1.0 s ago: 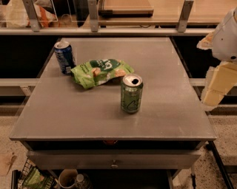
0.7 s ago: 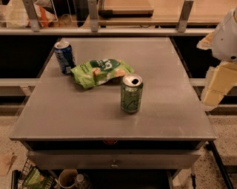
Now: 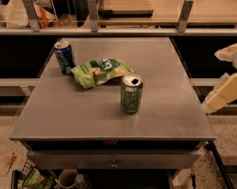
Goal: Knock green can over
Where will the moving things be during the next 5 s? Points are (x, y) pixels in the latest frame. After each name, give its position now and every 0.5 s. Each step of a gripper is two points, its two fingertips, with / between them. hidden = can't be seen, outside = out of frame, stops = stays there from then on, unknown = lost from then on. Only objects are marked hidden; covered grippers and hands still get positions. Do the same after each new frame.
robot gripper: (216, 54)/(204, 110) (220, 62)/(200, 110) (218, 60)/(194, 106) (217, 58)/(193, 105) (211, 58)/(188, 105) (193, 64)/(175, 115) (173, 71)/(157, 126) (158, 75)/(143, 126) (146, 76)/(130, 122) (139, 75)/(123, 115) (127, 76)/(117, 100)

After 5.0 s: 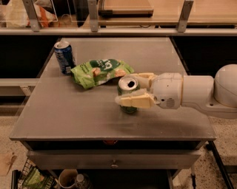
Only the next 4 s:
green soda can: (129, 94) (128, 91) (128, 78) (126, 69) (131, 70) (138, 75) (145, 82) (149, 87) (151, 90)
robot gripper: (127, 76)/(117, 100) (125, 72)/(116, 94) (121, 59)/(116, 82) (116, 54)/(119, 82) (118, 58)/(127, 86) (124, 66)/(137, 92) (131, 75)/(144, 99) (136, 81)/(149, 103) (137, 85)/(151, 106)

